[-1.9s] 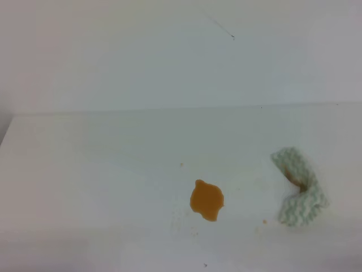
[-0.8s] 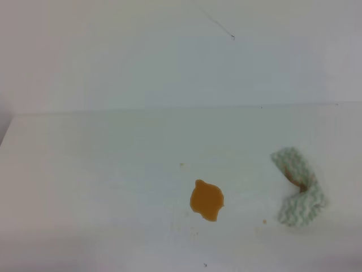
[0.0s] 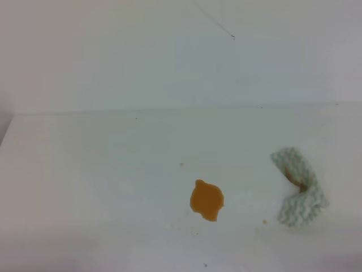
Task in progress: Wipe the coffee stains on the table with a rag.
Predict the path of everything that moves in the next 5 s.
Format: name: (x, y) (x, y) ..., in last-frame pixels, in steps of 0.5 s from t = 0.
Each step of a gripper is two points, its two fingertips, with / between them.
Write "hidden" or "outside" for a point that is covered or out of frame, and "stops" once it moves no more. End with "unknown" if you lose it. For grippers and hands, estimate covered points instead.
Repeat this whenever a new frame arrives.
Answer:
green and white striped rag: (300, 188) (300, 188) (300, 188) (300, 188) (300, 188) (300, 188) (300, 188) (301, 190) (286, 195) (249, 205) (229, 211)
robot's right gripper: outside outside outside outside outside (345, 146)/(357, 144) (309, 158)/(331, 153) (307, 169)/(324, 165) (297, 174)/(298, 174) (243, 176)/(243, 176) (217, 202)/(217, 202)

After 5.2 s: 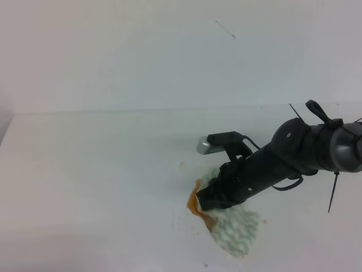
green and white striped rag: (226, 213) (204, 194) (214, 200) (232, 195) (255, 183) (277, 171) (295, 179) (310, 199) (307, 194) (304, 187) (304, 187)
robot's right gripper: (210, 200)/(210, 199) (196, 180)/(197, 180) (207, 198)/(208, 198) (209, 197)/(210, 197) (205, 191)/(206, 191) (248, 143)/(249, 143) (309, 154)/(311, 154) (308, 173)/(309, 173) (298, 169)/(311, 166) (294, 122)/(334, 109) outside

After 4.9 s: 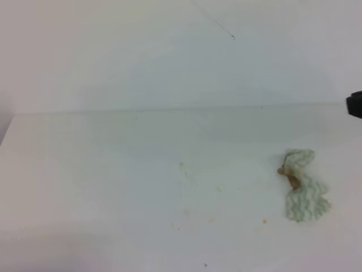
robot's right gripper: (349, 98)/outside outside outside outside outside outside outside stops

